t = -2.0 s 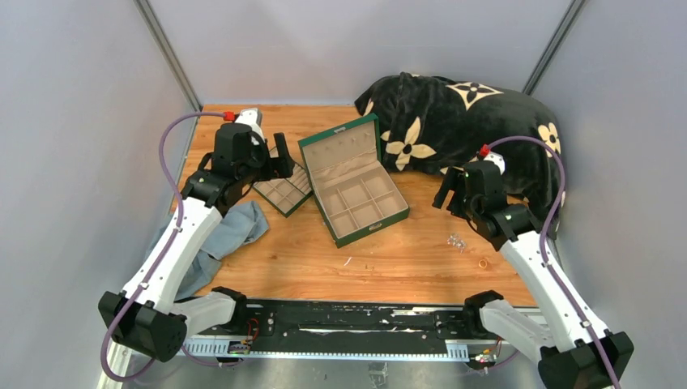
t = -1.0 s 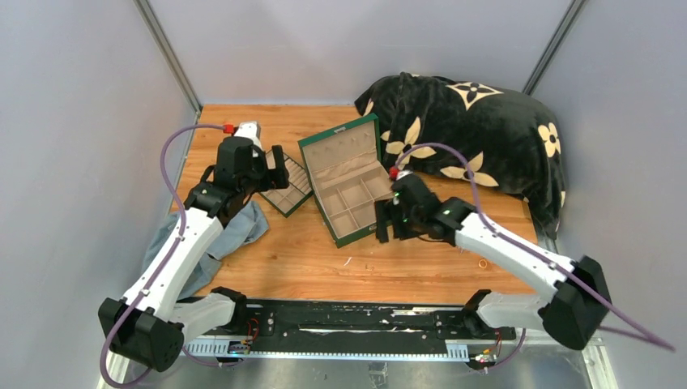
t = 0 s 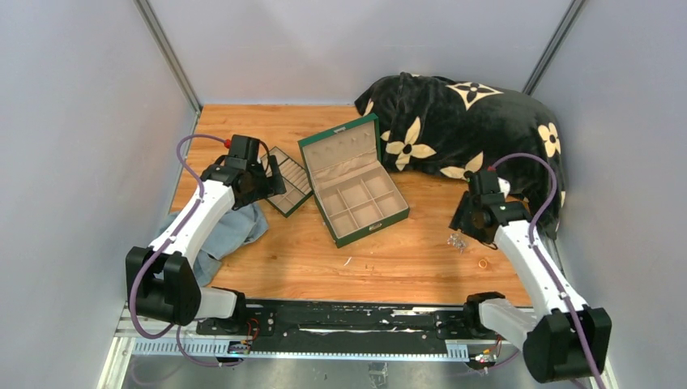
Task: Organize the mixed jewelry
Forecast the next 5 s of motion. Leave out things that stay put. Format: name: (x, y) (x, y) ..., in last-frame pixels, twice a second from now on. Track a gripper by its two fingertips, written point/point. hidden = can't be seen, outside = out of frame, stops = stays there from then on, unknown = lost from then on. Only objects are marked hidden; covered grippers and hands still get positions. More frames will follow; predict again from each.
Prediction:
silver necklace: (456, 242) (456, 242) (456, 242) (455, 241) (450, 228) (433, 192) (410, 181) (400, 183) (393, 186) stops
robot's left gripper: (251, 201)/(281, 191) (251, 202)/(282, 192) (251, 202)/(281, 192) (252, 202)/(282, 192) (254, 185)/(285, 178) (298, 154)/(319, 156) (355, 158)/(364, 175) (379, 170)/(380, 188) (391, 183)/(390, 196) (393, 187)/(392, 196) (393, 188)/(393, 195)
robot's right gripper: (456, 227)/(475, 235) (462, 241)/(472, 246) (460, 244)/(463, 245) (462, 241)/(462, 241) (456, 233)/(456, 233) (446, 171)/(446, 171) (413, 173)/(413, 173) (401, 180)/(401, 180) (395, 186)/(395, 186) stops

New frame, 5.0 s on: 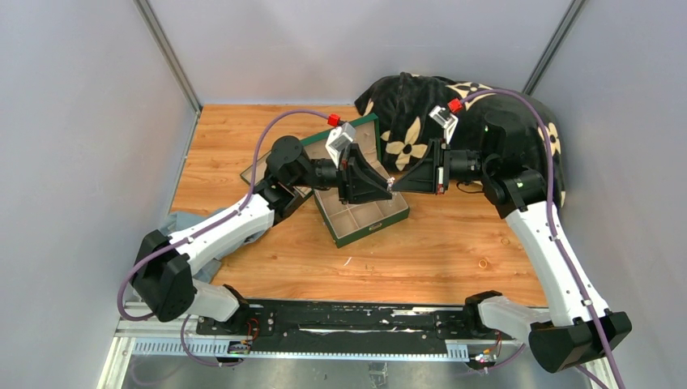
silver necklace: (391, 186) (390, 190) (389, 189) (388, 187) (386, 186) (380, 180) (368, 178) (370, 186) (364, 169) hidden hidden
robot's left gripper: (393, 188)/(393, 195) (390, 182)/(390, 193) (389, 185)/(389, 190) (389, 184)/(389, 185) (381, 174)/(381, 175) (375, 169)/(375, 170) (368, 169)/(368, 170) (363, 175)/(363, 176) (361, 157)/(362, 158) (361, 144)/(362, 144) (363, 137)/(363, 137)
robot's right gripper: (392, 187)/(392, 187) (393, 187)/(393, 187) (393, 188)/(393, 188) (392, 188)/(392, 188) (391, 185)/(391, 185) (389, 178)/(389, 178) (384, 185)/(389, 185) (382, 186)/(388, 182) (396, 175)/(404, 172) (404, 176)/(415, 173) (406, 177)/(416, 173)

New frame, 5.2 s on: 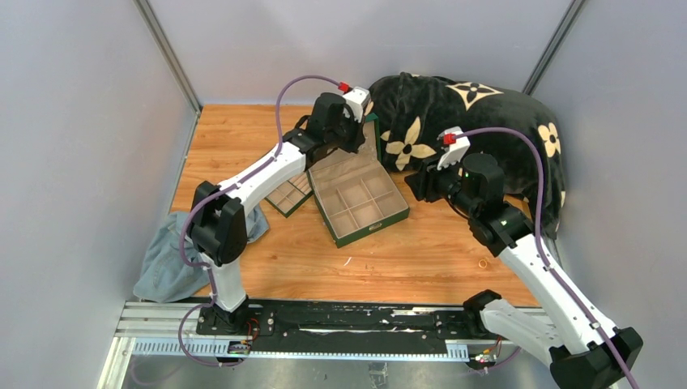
robot's left gripper: (364, 139)/(364, 139) (355, 138)/(356, 138) (343, 138)/(344, 138) (338, 144)/(339, 145) (339, 141)/(339, 141) stops

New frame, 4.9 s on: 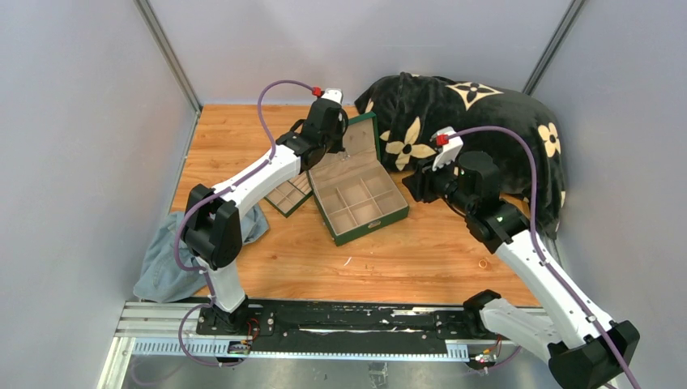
green jewelry tray with beige compartments: (280, 182) (280, 182) (280, 182) (280, 182) (280, 182) (280, 182) (278, 179) (265, 159) (257, 121) (294, 146) (333, 184)
robot's left gripper: (336, 139)/(336, 139) (332, 144)/(343, 145) (302, 138)/(329, 145) (238, 185)/(269, 176) (251, 189)/(264, 184) (252, 194)/(260, 190) (257, 191)/(259, 190) (231, 151)/(232, 150) (222, 108)/(224, 109) (266, 121)/(267, 122) (320, 156)/(321, 157)
robot's right gripper: (402, 179)/(412, 175) (404, 180)/(413, 176) (404, 183)/(415, 179) (403, 184)/(414, 180) (411, 185)/(420, 181) (413, 187)/(422, 184) (412, 187)/(421, 184) (410, 186)/(419, 183) (403, 184)/(412, 181) (403, 183)/(412, 181) (413, 152)/(422, 148)

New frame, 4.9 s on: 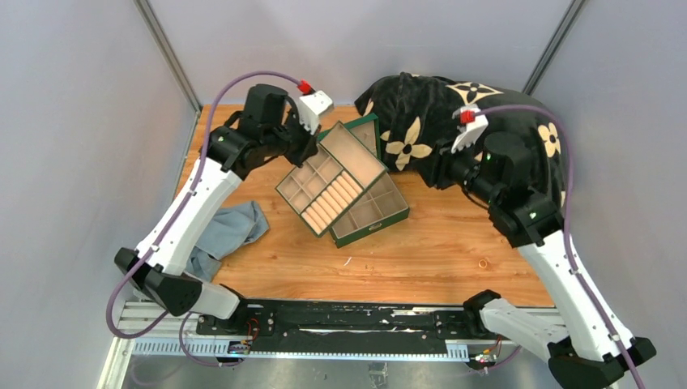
green jewelry tray with beige compartments: (331, 179) (340, 202) (339, 206) (339, 207) (351, 207) (368, 195) (362, 194) stops
robot's left gripper: (316, 149)/(317, 150) (330, 171)/(331, 173) (331, 176)/(332, 177) (331, 177)/(332, 178) (322, 165)/(338, 185) (298, 144)/(324, 161) (246, 157)/(278, 149) (248, 166)/(279, 155) (252, 165)/(282, 153) stops
robot's right gripper: (413, 162)/(421, 158) (379, 167)/(391, 160) (380, 191)/(391, 184) (384, 191)/(384, 191) (397, 194)/(397, 194) (415, 188)/(415, 188) (404, 180)/(404, 180) (402, 185)/(402, 185) (398, 188)/(398, 188) stops

